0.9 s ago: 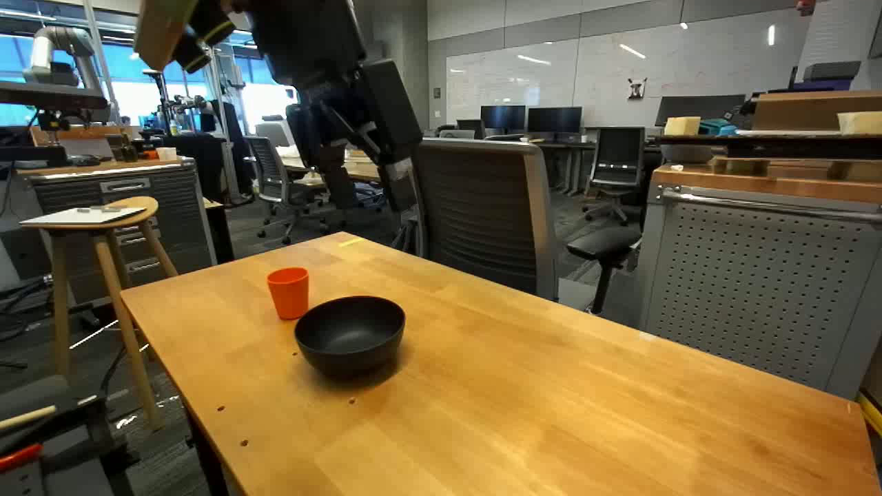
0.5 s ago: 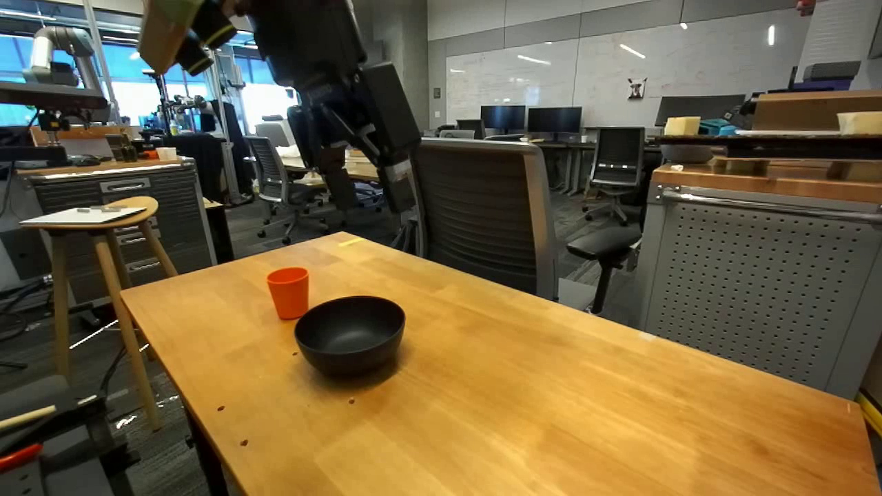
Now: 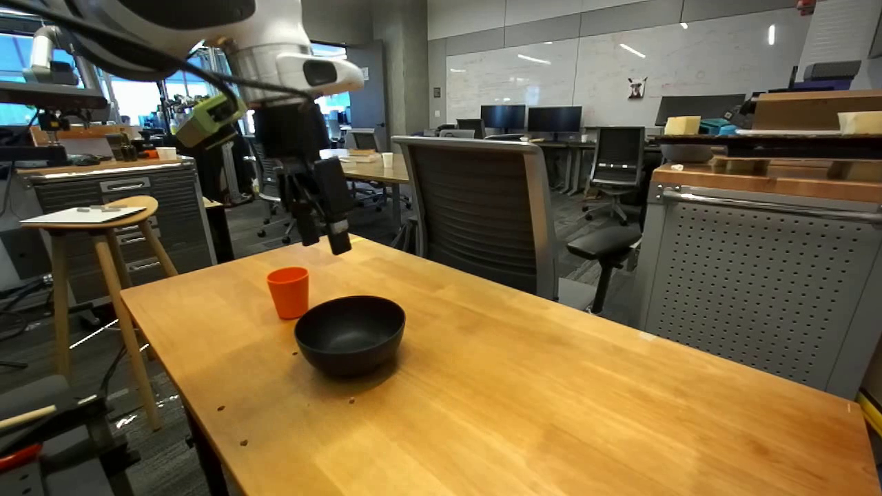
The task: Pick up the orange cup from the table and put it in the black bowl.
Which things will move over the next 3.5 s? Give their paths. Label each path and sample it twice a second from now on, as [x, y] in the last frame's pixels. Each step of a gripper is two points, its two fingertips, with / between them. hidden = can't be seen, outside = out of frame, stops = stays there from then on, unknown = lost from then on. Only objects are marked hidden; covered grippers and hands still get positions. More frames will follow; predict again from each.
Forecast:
orange cup: [288, 293] [288, 293] [288, 293] [290, 294] [305, 295] [347, 292] [360, 301] [331, 327]
gripper: [344, 252]/[315, 245] [310, 261]/[283, 257] [311, 284]/[282, 280] [312, 301]/[294, 298] [318, 293]/[317, 293] [377, 254]/[375, 254] [364, 324]/[363, 323] [347, 331]/[343, 328]

